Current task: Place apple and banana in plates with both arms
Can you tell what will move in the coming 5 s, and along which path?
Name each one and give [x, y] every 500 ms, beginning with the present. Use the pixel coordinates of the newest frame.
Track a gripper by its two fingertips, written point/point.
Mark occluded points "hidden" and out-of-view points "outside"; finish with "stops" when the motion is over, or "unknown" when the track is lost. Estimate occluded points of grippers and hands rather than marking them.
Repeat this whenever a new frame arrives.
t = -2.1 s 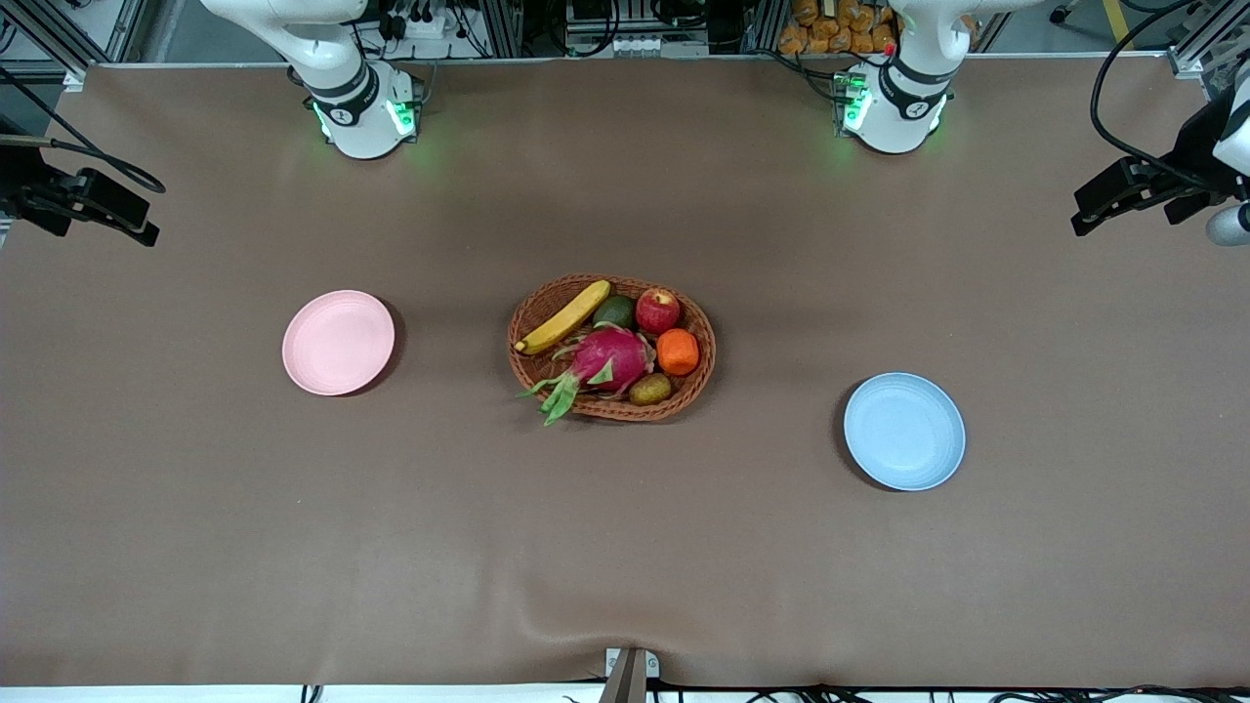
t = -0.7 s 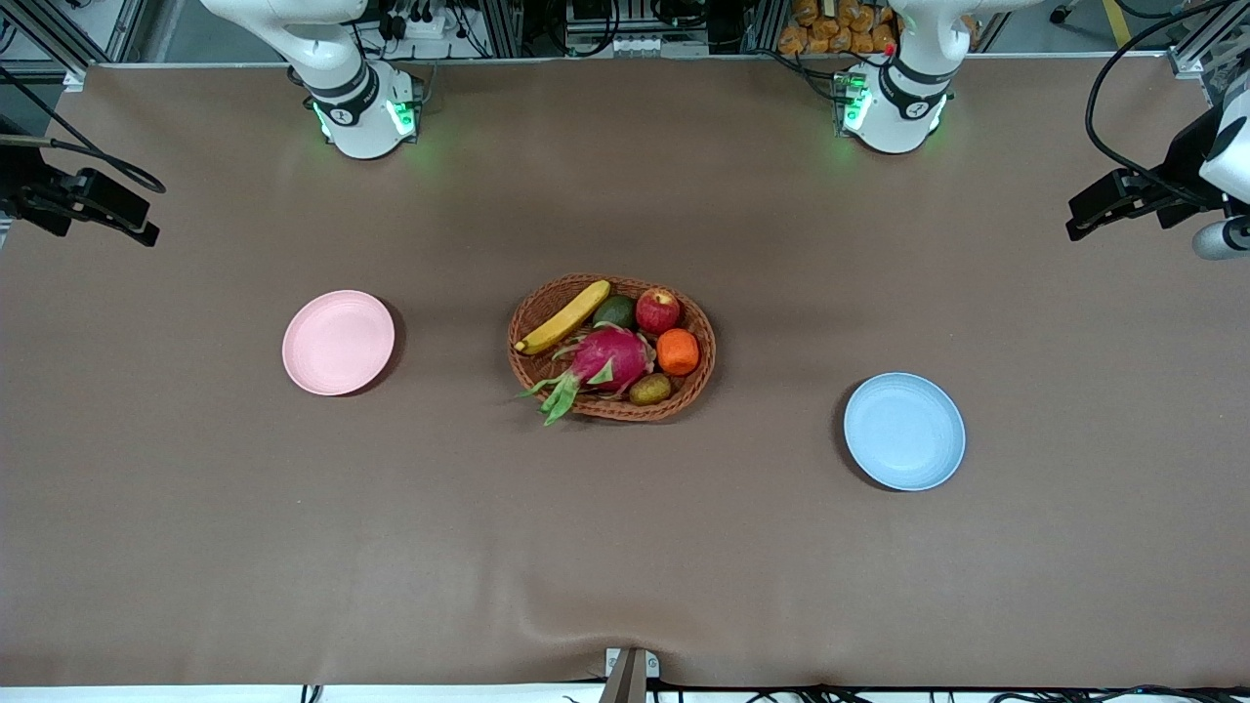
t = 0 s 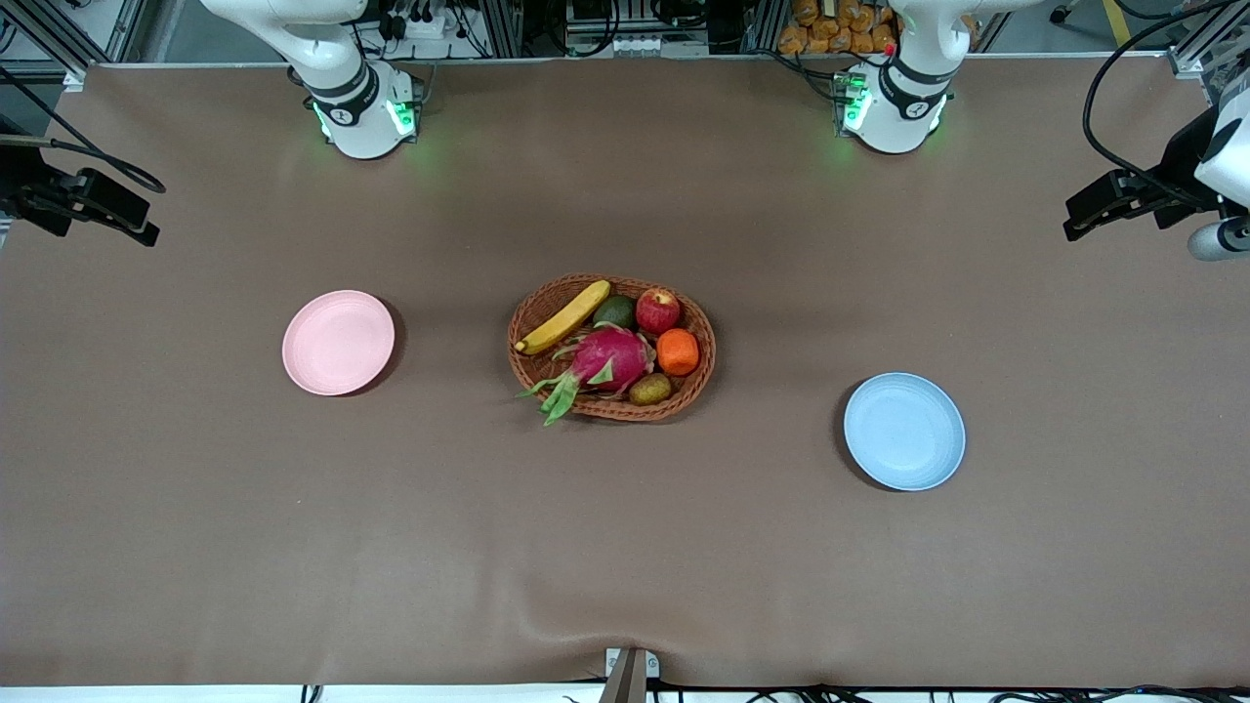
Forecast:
robot's left gripper: [1070, 235]/[1153, 222] [1066, 236]/[1148, 223] [1061, 238]/[1143, 225] [986, 264]/[1064, 258] [818, 282]/[890, 282] [725, 268]/[788, 278] [689, 284]/[747, 292] [646, 290]/[701, 293] [640, 305]/[693, 307] [632, 305]/[684, 306] [627, 307]/[678, 309]

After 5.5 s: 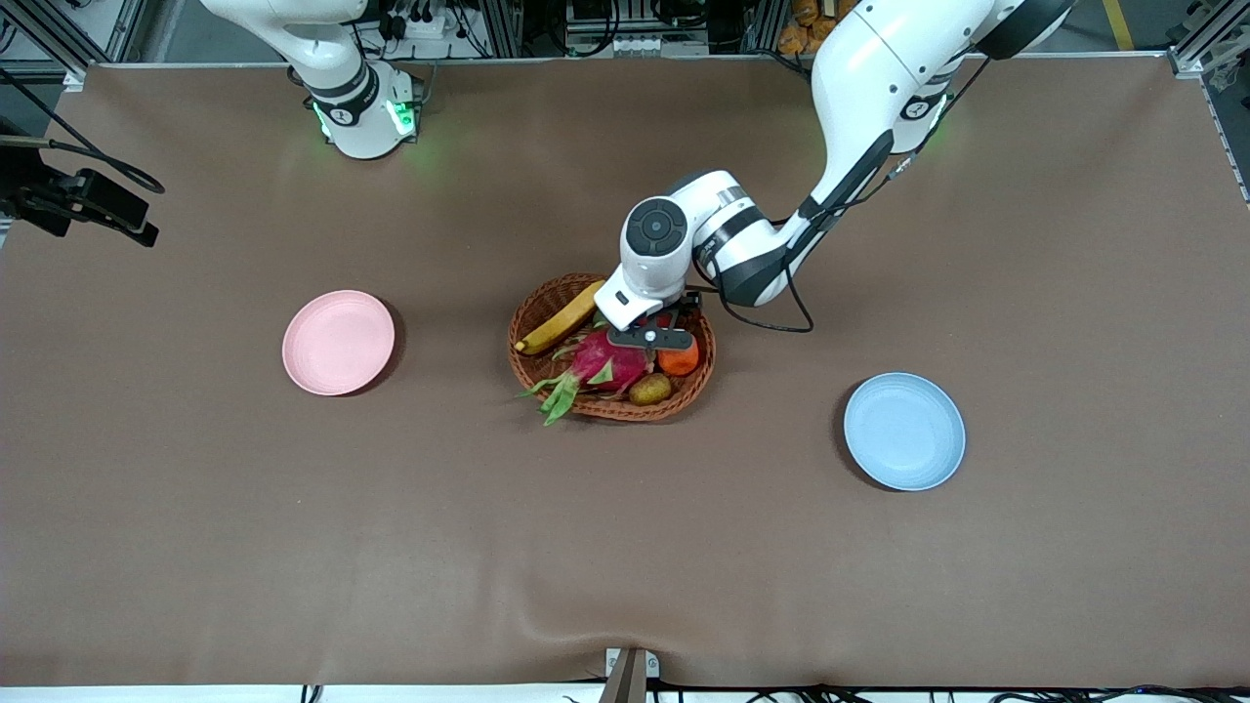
red apple: hidden hidden hidden hidden hidden [887, 357] [927, 378] [918, 398] hidden hidden [916, 424]
robot's left gripper: [628, 314]/[678, 317] [633, 316]/[673, 319] [634, 318]/[674, 320] [665, 321]/[709, 319] [756, 335]/[803, 335] [865, 365]/[912, 367] [912, 388]/[958, 391] [905, 408]/[949, 415] [902, 415]/[946, 424] [902, 427]/[961, 438] [941, 430]/[1010, 439]
robot's right gripper: [70, 228]/[151, 237] [70, 228]/[151, 237] [70, 228]/[151, 238] [71, 228]/[151, 238] [78, 236]/[157, 245] [174, 268]/[249, 271] [316, 296]/[369, 320] [438, 318]/[482, 351] [498, 329]/[528, 357] [511, 334]/[532, 353] [515, 340]/[531, 354]

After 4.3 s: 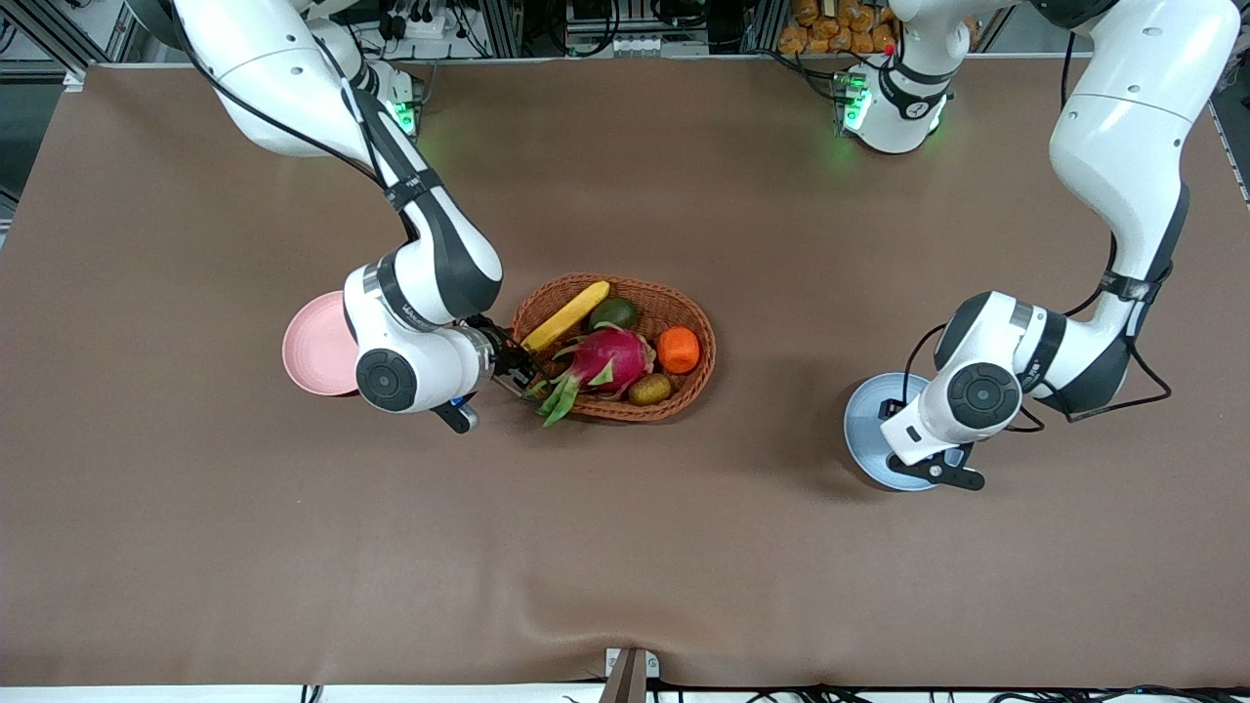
yellow banana: [564, 318] [564, 318] [564, 318] [492, 318] [415, 318] [338, 318] [338, 324] [338, 330] stops
robot's left gripper: [900, 420]/[956, 431] [923, 436]/[988, 446] [959, 394]/[1034, 396] [1008, 344]/[1085, 337] [1032, 297]/[1112, 287] [1041, 284]/[1123, 272] [1043, 279]/[1124, 267] [1046, 251]/[1129, 239] [1032, 228]/[1115, 218] [1048, 205]/[1131, 193] [1053, 215]/[1135, 203]
robot's right gripper: [510, 332]/[533, 353] [514, 338]/[532, 355] [519, 345]/[527, 353] [516, 338]/[523, 343] [444, 326]/[452, 329] [312, 368]/[322, 368] [316, 389]/[324, 389] [316, 383]/[329, 381] [264, 391]/[319, 389] [170, 386]/[244, 381] [47, 245]/[135, 243]

